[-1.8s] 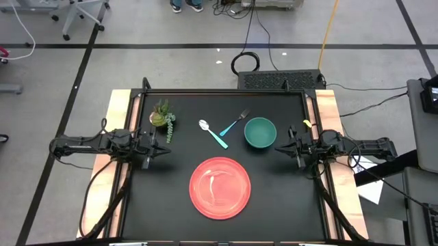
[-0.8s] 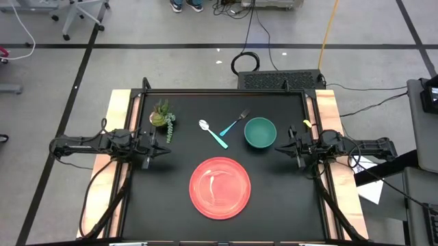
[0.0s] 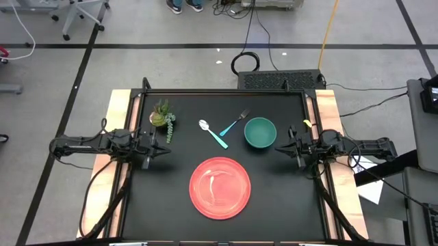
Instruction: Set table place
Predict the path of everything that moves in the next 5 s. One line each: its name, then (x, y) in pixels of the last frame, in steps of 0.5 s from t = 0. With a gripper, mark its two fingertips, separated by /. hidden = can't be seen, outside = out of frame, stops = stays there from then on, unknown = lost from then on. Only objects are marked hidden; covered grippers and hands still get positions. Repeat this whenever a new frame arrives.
right gripper: (275, 148)/(275, 150) (275, 148)/(275, 150) (275, 148)/(275, 150) (275, 148)/(275, 149) (275, 140)/(274, 143) (275, 124)/(273, 129) (274, 118)/(271, 125) (274, 117)/(270, 125) (273, 118)/(270, 126) stops

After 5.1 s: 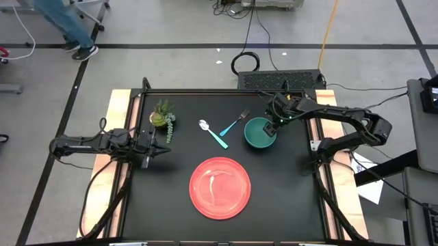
green bowl: (260, 133) (260, 133) (260, 133) (262, 135) (264, 138) (260, 139) (258, 142) (255, 148) (245, 155) (241, 159) (236, 164)
right gripper: (272, 120)/(268, 129) (272, 122)/(268, 129) (271, 124)/(269, 128) (272, 126)/(271, 129) (272, 127)/(271, 130) (267, 127)/(265, 130) (264, 129)/(262, 131) (260, 133)/(259, 136) (249, 140)/(247, 143) (244, 144)/(242, 146) (238, 148)/(237, 151)

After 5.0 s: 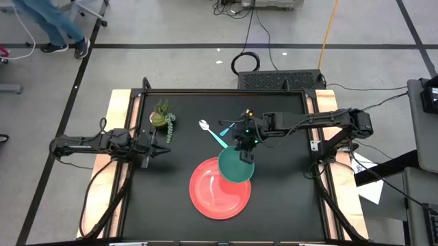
green bowl: (236, 164) (232, 175) (226, 183) stops
right gripper: (238, 148)/(237, 151) (233, 159)/(232, 162) (227, 167)/(226, 169) stops

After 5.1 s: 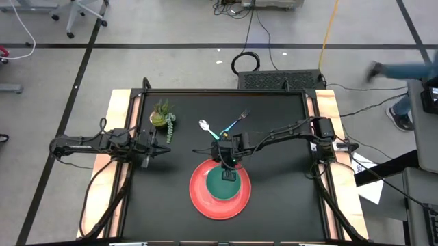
right gripper: (224, 167)/(224, 170) (225, 167)/(224, 171) (227, 165)/(224, 172) (227, 166)/(225, 175) (228, 167)/(226, 177) (227, 166)/(225, 176) (224, 161)/(226, 172) (225, 152)/(230, 163) (225, 148)/(228, 155) (245, 131)/(245, 135) (260, 141)/(260, 143)

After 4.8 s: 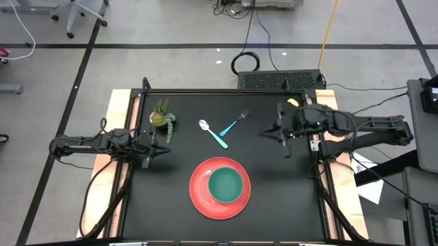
left gripper: (171, 151)/(171, 150) (171, 151)/(171, 150) (171, 151)/(171, 150) (171, 151)/(171, 150) (171, 151)/(171, 150) (171, 150)/(171, 149) (171, 149)/(171, 148) (170, 147)/(170, 145) (168, 141)/(168, 139) (170, 134)/(170, 133) (172, 130)/(172, 128)
right gripper: (259, 133)/(259, 135) (261, 154)/(261, 156) (264, 154)/(264, 155) (269, 153)/(269, 154) (269, 156)/(269, 158) stops

